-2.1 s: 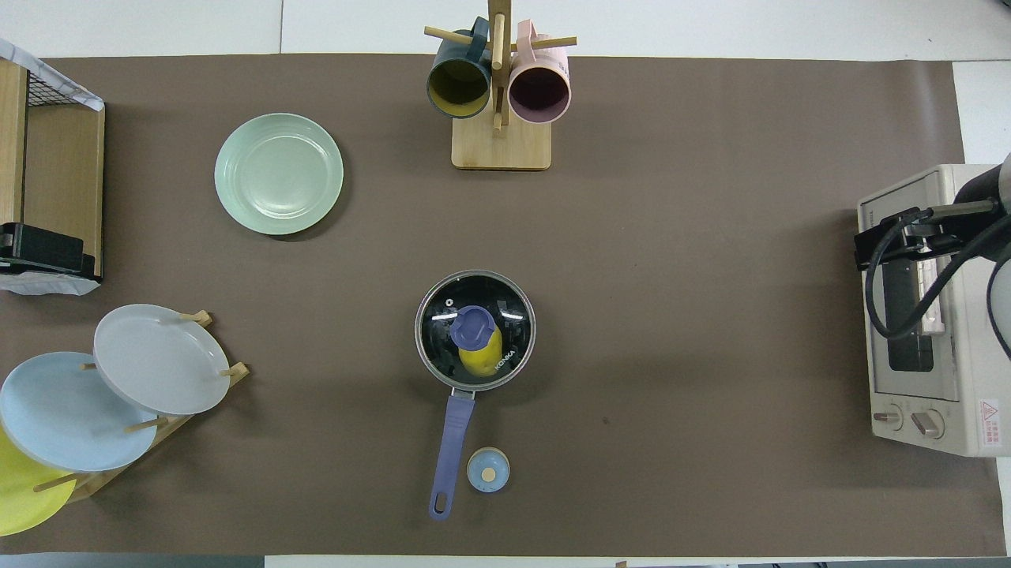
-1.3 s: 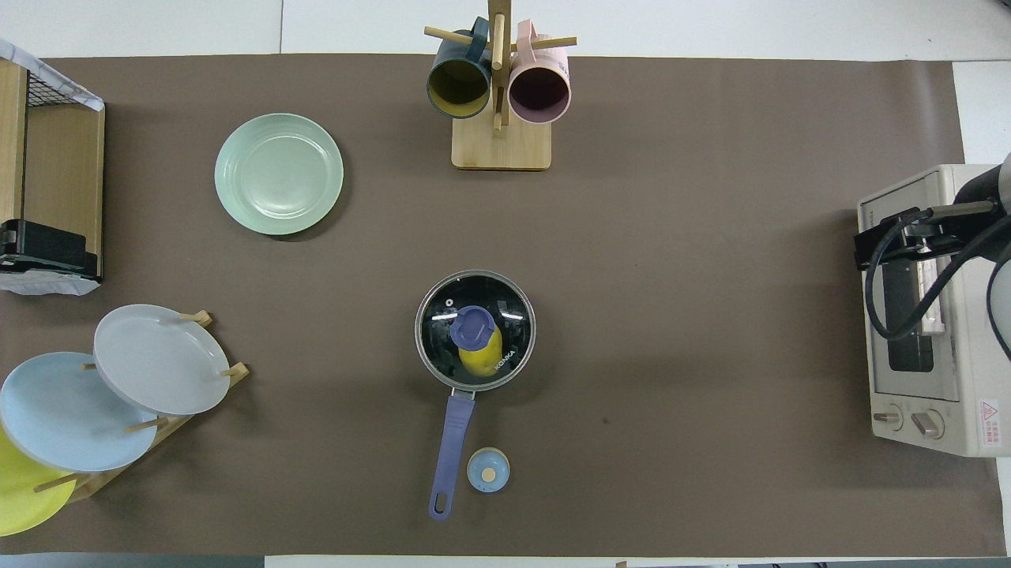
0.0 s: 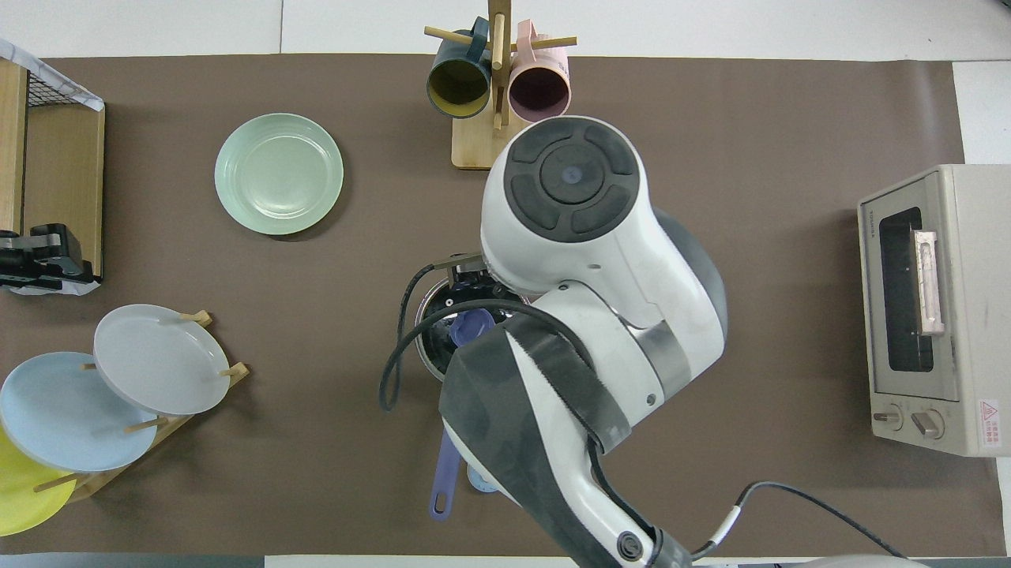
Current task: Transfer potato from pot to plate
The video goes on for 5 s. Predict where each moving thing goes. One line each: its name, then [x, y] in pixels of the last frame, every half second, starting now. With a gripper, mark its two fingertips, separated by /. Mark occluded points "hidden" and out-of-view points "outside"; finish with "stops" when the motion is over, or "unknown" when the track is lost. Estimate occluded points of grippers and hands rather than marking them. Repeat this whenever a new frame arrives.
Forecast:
glass lid with blue knob: [475, 330] [475, 330] [475, 330] [475, 330] [475, 330] [475, 330] hidden [602, 237] [730, 227] [761, 264] [755, 286]
robot's left gripper: [85, 270]/[50, 278] [71, 267]/[64, 269] [99, 253]/[17, 269] [102, 251]/[8, 270] [102, 252]/[9, 270] [102, 247]/[9, 266] [123, 247]/[31, 263] [236, 269]/[146, 278] [454, 305]/[383, 314] [490, 311]/[428, 317] [502, 326]/[443, 330]
robot's right gripper: [557, 266]/[482, 278] [505, 289]/[440, 305] [498, 312]/[437, 330] [503, 318]/[445, 335] [498, 319]/[449, 334] [494, 321]/[452, 333] [503, 304]/[458, 316] [614, 235]/[570, 250] [759, 206]/[720, 226] [787, 250]/[753, 269] [781, 271]/[747, 290]

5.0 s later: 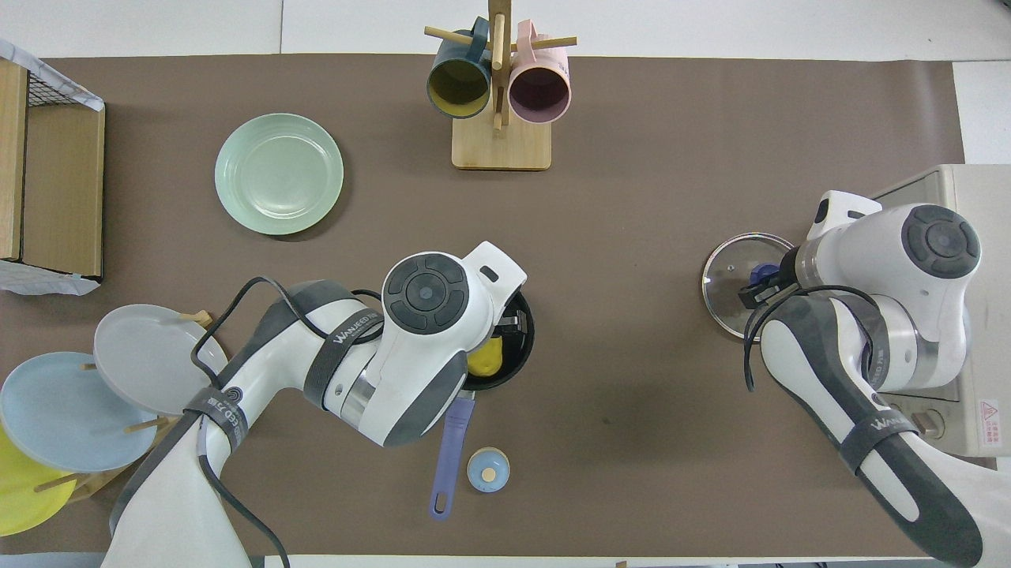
yellow potato: [480, 346] hidden hidden hidden [480, 341] [434, 299] [257, 193] [249, 181] [269, 188] stops
robot's left gripper: [502, 325]/[443, 329] [507, 340]/[450, 344] [511, 345]/[455, 349] [502, 346]/[466, 348] [497, 338]/[460, 342] [449, 295]/[407, 304] [272, 186]/[228, 194] [269, 179]/[232, 178] [281, 190]/[246, 186] [272, 177]/[214, 172] [141, 190]/[62, 191]
robot's right gripper: [781, 271]/[748, 290] [799, 259]/[749, 287] [864, 219]/[792, 243] [890, 231]/[811, 250] [901, 248]/[820, 266] [913, 260]/[830, 277] [919, 261]/[836, 277] [925, 260]/[842, 275] stops

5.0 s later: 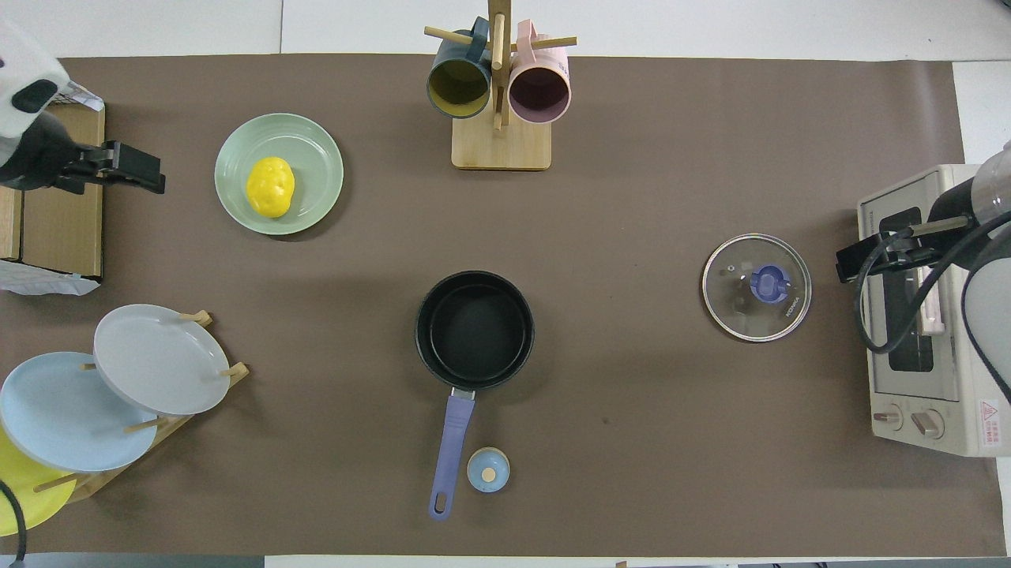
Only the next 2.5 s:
robot's left gripper: [147, 186]/[70, 187] [62, 293]/outside [94, 322]/[5, 325] [92, 285]/[1, 288] stops
robot's right gripper: [928, 257]/[845, 271] [939, 257]/[856, 270] [942, 252]/[858, 261] [975, 249]/[888, 251] stops

